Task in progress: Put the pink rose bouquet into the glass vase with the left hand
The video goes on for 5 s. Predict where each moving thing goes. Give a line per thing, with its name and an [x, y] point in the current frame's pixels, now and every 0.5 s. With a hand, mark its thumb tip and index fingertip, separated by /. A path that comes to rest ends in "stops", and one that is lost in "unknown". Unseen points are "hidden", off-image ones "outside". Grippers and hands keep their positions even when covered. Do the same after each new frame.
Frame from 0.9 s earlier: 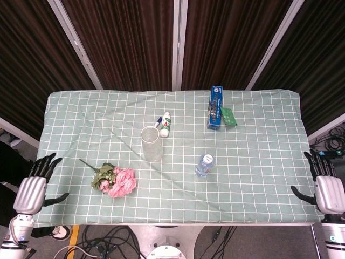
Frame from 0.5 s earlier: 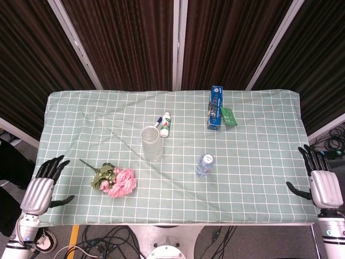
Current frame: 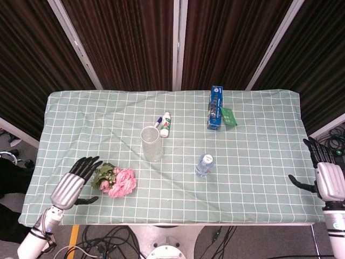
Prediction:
pink rose bouquet: [114, 180] [114, 180] [114, 180] [114, 180] [113, 181] [107, 184] [93, 169] [76, 147] [65, 116] [72, 97] [100, 99]
left robot hand: [98, 197]/[102, 162] [111, 196]/[125, 163] [115, 198]/[131, 166] [117, 198]/[134, 167] [119, 197]/[134, 170] [116, 195]/[124, 178] [99, 178]/[104, 160] [80, 155]/[81, 135] [67, 125]/[63, 100] [71, 95]/[60, 71] [98, 93]/[89, 70]
right robot hand: [289, 175]/[303, 139] [287, 173]/[301, 137] [288, 172]/[302, 136] [285, 172]/[298, 136] [286, 172]/[298, 137] [286, 173]/[299, 138] [287, 174]/[298, 139] [286, 181]/[296, 146] [284, 188]/[292, 154] [276, 190]/[281, 157] [275, 190]/[280, 158]

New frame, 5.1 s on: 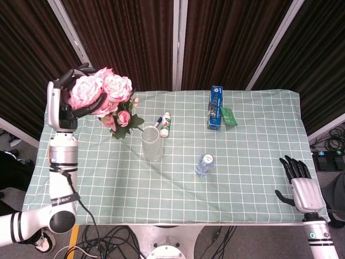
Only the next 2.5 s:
pink rose bouquet: [106, 100] [126, 108] [138, 120] [150, 124] [156, 122] [156, 122]
left robot hand: [105, 94]/[97, 71] [126, 100]/[119, 80] [139, 113]/[132, 94] [151, 127]/[146, 95] [122, 124]/[102, 82] [87, 154]/[78, 123]
right robot hand: [275, 190]/[280, 159] [275, 192]/[280, 159] [275, 192]/[281, 160] [277, 193]/[282, 161] [279, 192]/[285, 160] [281, 192]/[287, 159]

